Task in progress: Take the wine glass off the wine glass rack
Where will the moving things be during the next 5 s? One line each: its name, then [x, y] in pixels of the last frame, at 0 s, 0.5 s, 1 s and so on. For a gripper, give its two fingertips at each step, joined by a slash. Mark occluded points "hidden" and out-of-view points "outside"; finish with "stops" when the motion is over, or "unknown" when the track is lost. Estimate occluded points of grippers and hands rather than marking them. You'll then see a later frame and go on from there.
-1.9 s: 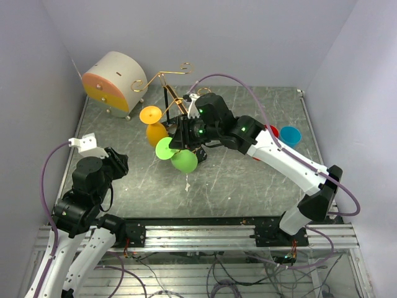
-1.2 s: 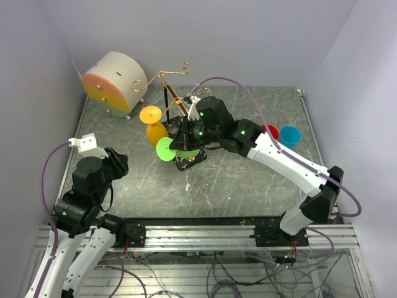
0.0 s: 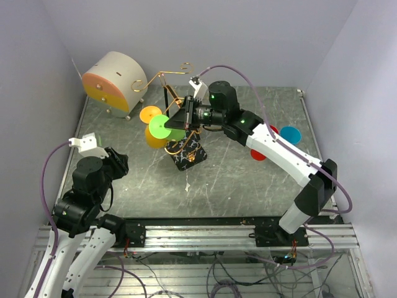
green wine glass: [169, 129] [164, 128] [184, 97] [230, 93] [249, 100] [232, 93] [205, 103] [187, 120] [177, 129] [175, 142] [161, 159]
robot's left gripper: [118, 158]/[126, 156] [118, 158]/[126, 156] [118, 158]/[126, 156] [130, 156]/[138, 153] [156, 148]/[159, 141] [159, 150]/[162, 143] [158, 151]/[160, 143] [160, 154]/[161, 146] [161, 154]/[161, 150] [160, 155]/[160, 155] [140, 167]/[140, 167]
robot's right gripper: [165, 125]/[166, 125] [161, 127]/[162, 127] [183, 100]/[183, 100] [230, 105]/[231, 104] [239, 118]/[240, 118] [219, 109]/[219, 108] [197, 138]/[198, 137] [177, 153]/[178, 152] [168, 159]/[168, 159] [172, 175]/[176, 165] [212, 159]/[213, 159]

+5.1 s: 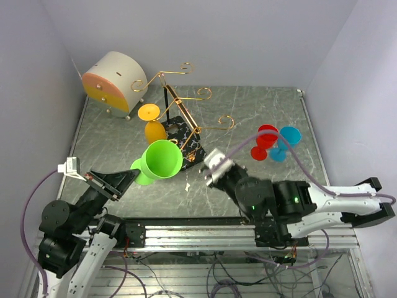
green wine glass: [159, 162] [163, 161] [167, 158] [170, 155] [189, 128] [231, 82] [260, 77] [257, 105] [258, 118] stops
robot's left gripper: [138, 168]/[138, 168] [135, 166]/[135, 166] [139, 161]/[139, 161] [141, 159]/[141, 159] [139, 156]/[145, 153] [124, 152]/[132, 150] [122, 157]/[130, 155] stops
robot's right gripper: [213, 153]/[213, 153] [197, 126]/[202, 122] [192, 148]/[195, 141] [185, 147]/[187, 144] [195, 130]/[196, 129] [264, 72]/[265, 72] [279, 71]/[279, 71] [273, 98]/[274, 98] [270, 118]/[271, 118] [268, 115]/[272, 116] [269, 86]/[275, 87]

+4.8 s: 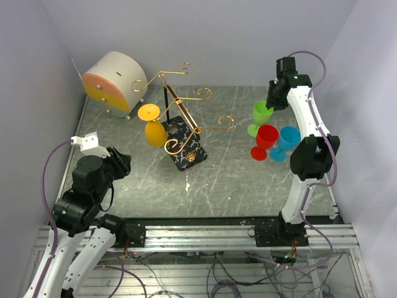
orange wine glass: [153, 125] [153, 125] [153, 125] [154, 126] [154, 127] [154, 127] [154, 127] [163, 120] [164, 123] stops
robot's right gripper: [269, 108]/[274, 109] [209, 82]/[215, 81] [165, 105]/[170, 104] [157, 111]/[163, 109] [154, 109]/[161, 107] [151, 110]/[157, 108] [151, 110]/[156, 109] [148, 109]/[153, 108] [147, 110]/[152, 109] stops

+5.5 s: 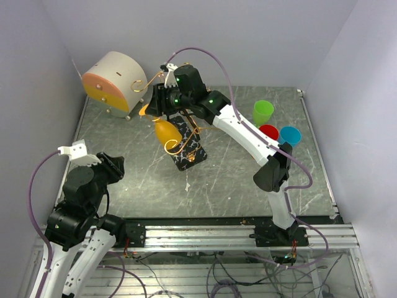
orange wine glass: [163, 129] [158, 125] [156, 128] [155, 129] [155, 129] [156, 127] [157, 125] [161, 120] [162, 122] [160, 117] [164, 113]
robot's right gripper: [146, 112]/[154, 110] [149, 110]/[158, 108] [148, 108]/[156, 107] [152, 107]/[160, 106] [152, 111]/[159, 109] [155, 111]/[157, 110] [153, 111]/[156, 110] [151, 111]/[152, 111] [150, 112]/[152, 112] [151, 112]/[151, 112] [159, 109]/[160, 109]

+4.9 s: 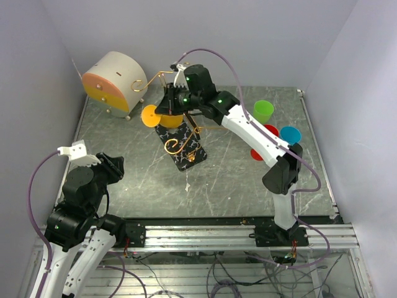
orange wine glass: [164, 117] [164, 103] [156, 99] [162, 90] [202, 82] [242, 101] [205, 112] [198, 115] [199, 119] [199, 123] [196, 124]
robot's left gripper: [115, 159]/[121, 157] [114, 159]/[121, 157] [114, 159]/[121, 157] [114, 159]/[121, 157] [123, 158]/[133, 154] [164, 143]/[167, 133] [171, 142]/[170, 128] [169, 145]/[168, 131] [168, 149]/[166, 135] [168, 149]/[167, 136] [168, 149]/[167, 140]
robot's right gripper: [157, 111]/[157, 111] [161, 98]/[162, 98] [151, 97]/[152, 97] [157, 82]/[157, 82] [204, 92]/[204, 91] [235, 119]/[236, 119] [198, 132]/[199, 131] [176, 148]/[177, 147] [178, 151]/[178, 151] [177, 155]/[178, 154] [171, 157]/[172, 157]

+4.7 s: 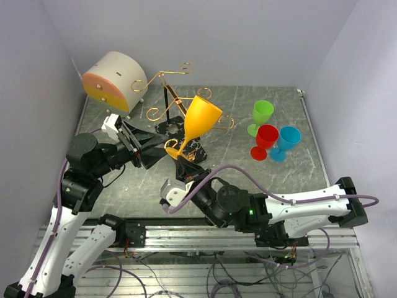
orange wine glass: [198, 124] [195, 124] [183, 136] [181, 147] [179, 157] [177, 158] [179, 155] [181, 144] [212, 89] [282, 69] [288, 98]
robot's left gripper: [168, 150]/[167, 137] [168, 148]/[167, 145] [165, 150]/[165, 150] [159, 156]/[159, 156] [152, 161]/[152, 161] [147, 160]/[147, 160] [149, 158]/[149, 158] [150, 155]/[152, 153] [123, 145]/[132, 142] [112, 158]/[121, 155] [111, 160]/[120, 157]
robot's right gripper: [176, 157]/[177, 156] [170, 157]/[170, 156] [181, 165]/[188, 155] [227, 153]/[228, 153] [220, 116]/[222, 115] [197, 124]/[206, 117] [196, 141]/[203, 132] [193, 138]/[194, 137] [233, 78]/[234, 78] [299, 74]/[300, 74] [300, 102]/[301, 102]

